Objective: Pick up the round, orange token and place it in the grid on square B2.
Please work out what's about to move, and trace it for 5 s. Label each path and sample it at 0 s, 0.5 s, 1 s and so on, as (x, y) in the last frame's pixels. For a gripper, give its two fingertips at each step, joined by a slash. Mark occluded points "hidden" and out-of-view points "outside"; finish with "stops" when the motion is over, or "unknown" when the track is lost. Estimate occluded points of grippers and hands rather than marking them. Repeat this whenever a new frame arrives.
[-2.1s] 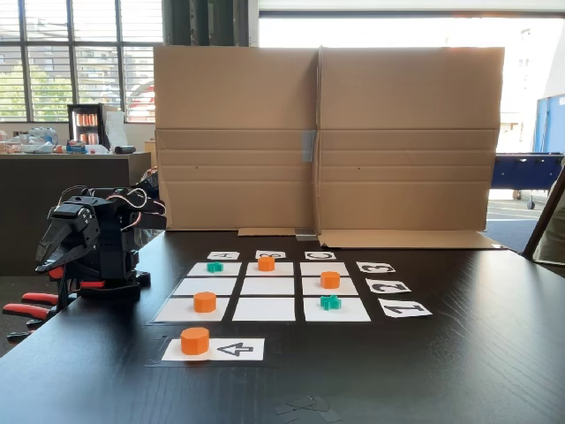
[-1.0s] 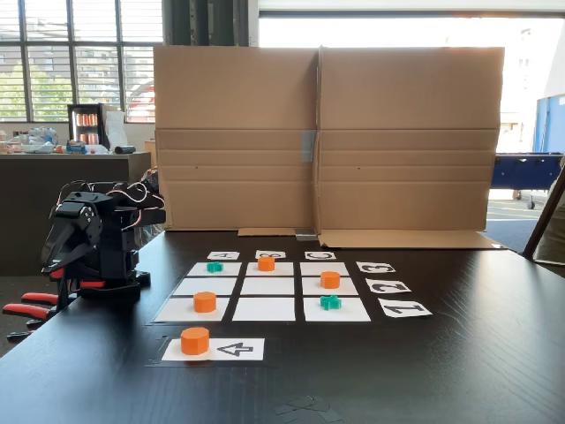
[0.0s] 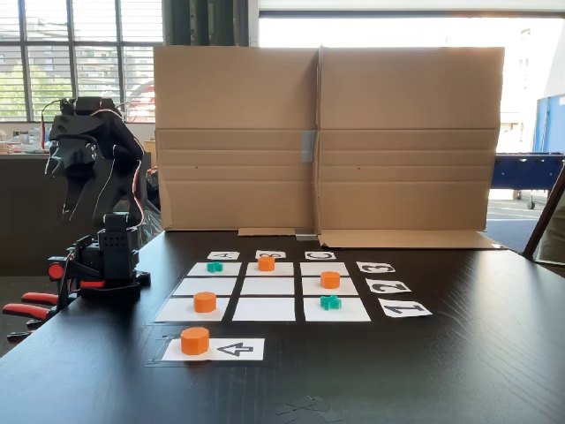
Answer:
round orange token: (195, 341) (195, 341) (195, 341) (195, 341) (195, 341) (195, 341) (193, 340) (191, 339) (189, 328) (187, 282) (217, 251)
black robot gripper: (66, 221)/(48, 175) (109, 245)/(102, 223) (153, 269)/(157, 271) (163, 291)/(181, 292) (173, 314)/(205, 314) (183, 336)/(229, 335) (183, 336)/(214, 343) (183, 337)/(203, 349) (180, 327)/(200, 338) (180, 282)/(200, 289) (209, 256)/(231, 255)

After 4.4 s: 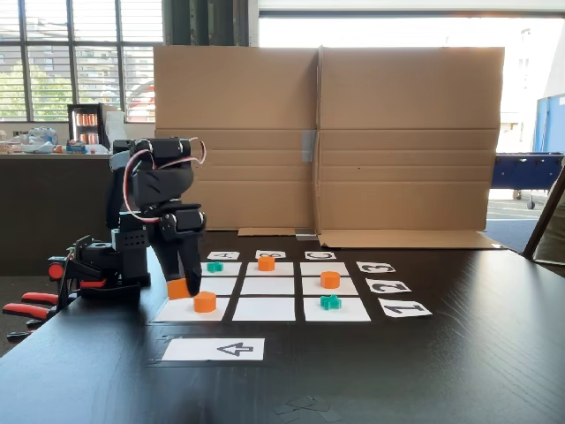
round orange token: (181, 288) (211, 257) (241, 226) (266, 217) (259, 256) (265, 272) (267, 279) stops
black robot gripper: (174, 287)/(193, 296) (203, 261)/(225, 262) (232, 235)/(256, 227) (257, 226)/(281, 217) (247, 258)/(271, 260) (253, 276)/(276, 277) (256, 281)/(279, 283) (249, 266)/(283, 261) (229, 251)/(270, 240) (160, 258)/(186, 247) (91, 266)/(102, 255)

